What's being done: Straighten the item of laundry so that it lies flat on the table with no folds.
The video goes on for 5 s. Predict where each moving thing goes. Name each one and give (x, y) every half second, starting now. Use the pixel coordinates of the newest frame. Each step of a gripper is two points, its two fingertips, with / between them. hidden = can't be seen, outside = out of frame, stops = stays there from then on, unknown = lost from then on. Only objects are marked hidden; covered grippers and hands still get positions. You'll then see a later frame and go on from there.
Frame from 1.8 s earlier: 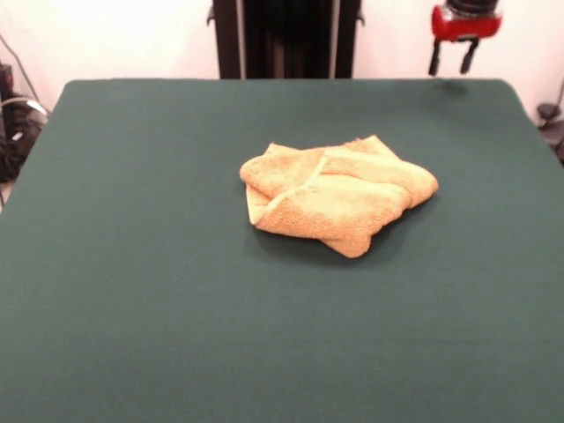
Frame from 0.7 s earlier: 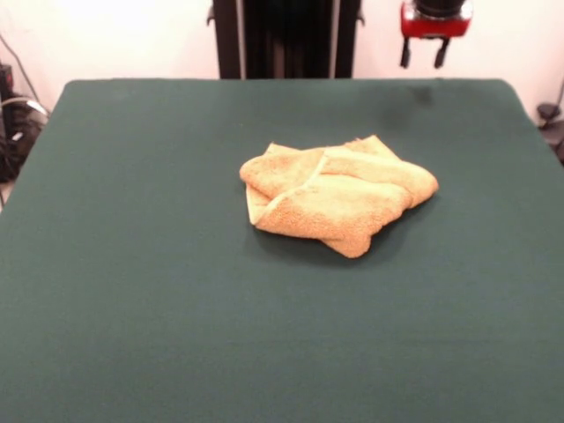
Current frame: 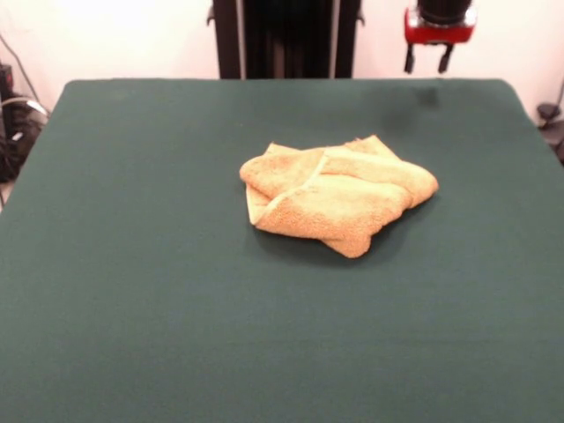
gripper: (438, 69)/(414, 69) (439, 91)/(414, 91) (438, 92)/(414, 91) (438, 92)/(414, 91) (437, 99)/(411, 98) (446, 102)/(418, 100) (454, 113)/(425, 110) (450, 150)/(422, 147) (450, 149)/(422, 146) (450, 149)/(421, 146) (453, 142)/(422, 138)

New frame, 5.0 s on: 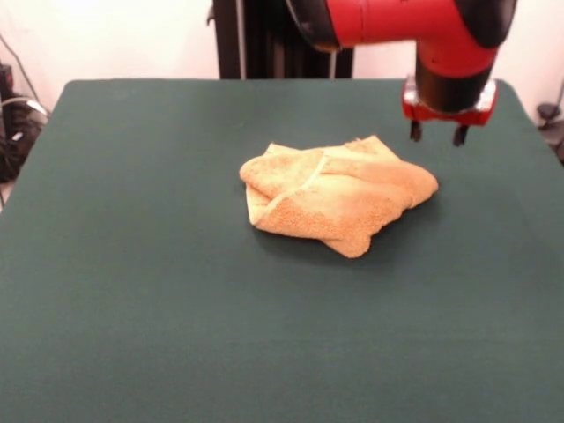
gripper: (453, 143)/(422, 138) (475, 139)/(440, 135) (481, 185)/(447, 181) (465, 208)/(432, 203) (462, 180)/(429, 175) (476, 154)/(439, 149) (460, 153)/(422, 148) (420, 170)/(386, 164) (424, 183)/(391, 178) (449, 180)/(417, 177) (442, 196)/(410, 192)

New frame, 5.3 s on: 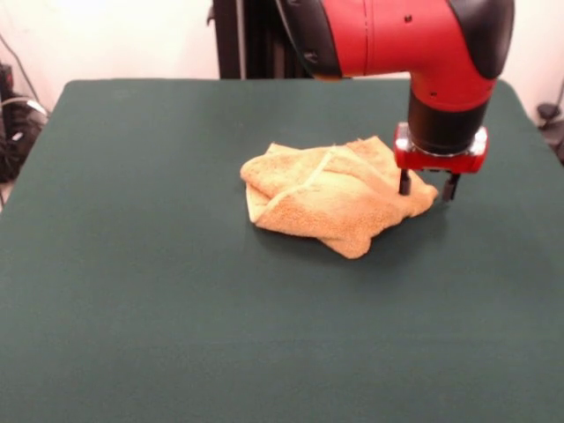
gripper: (441, 198)/(410, 195) (442, 199)/(410, 195) (441, 199)/(410, 195) (441, 199)/(409, 196) (441, 199)/(409, 196) (439, 199)/(408, 196) (418, 197)/(418, 197) (418, 197)/(418, 197) (419, 196)/(418, 196) (414, 193)/(414, 193) (412, 194)/(411, 194)

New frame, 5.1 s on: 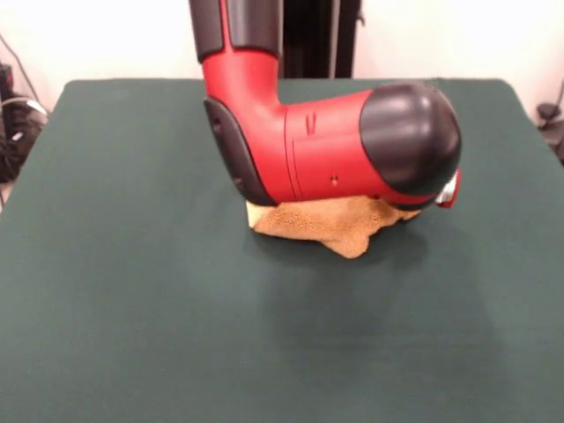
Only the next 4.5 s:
orange towel: (332, 197) (332, 200) (329, 205) (320, 210) (308, 216) (304, 218) (304, 217) (303, 212) (302, 206) (307, 197)
gripper: (411, 194)/(410, 194) (404, 198)/(404, 198) (399, 217)/(398, 216) (393, 221)/(392, 221) (373, 231)/(372, 231) (372, 227)/(371, 227) (378, 223)/(377, 222) (374, 192)/(374, 192) (358, 157)/(357, 157) (360, 140)/(360, 140)

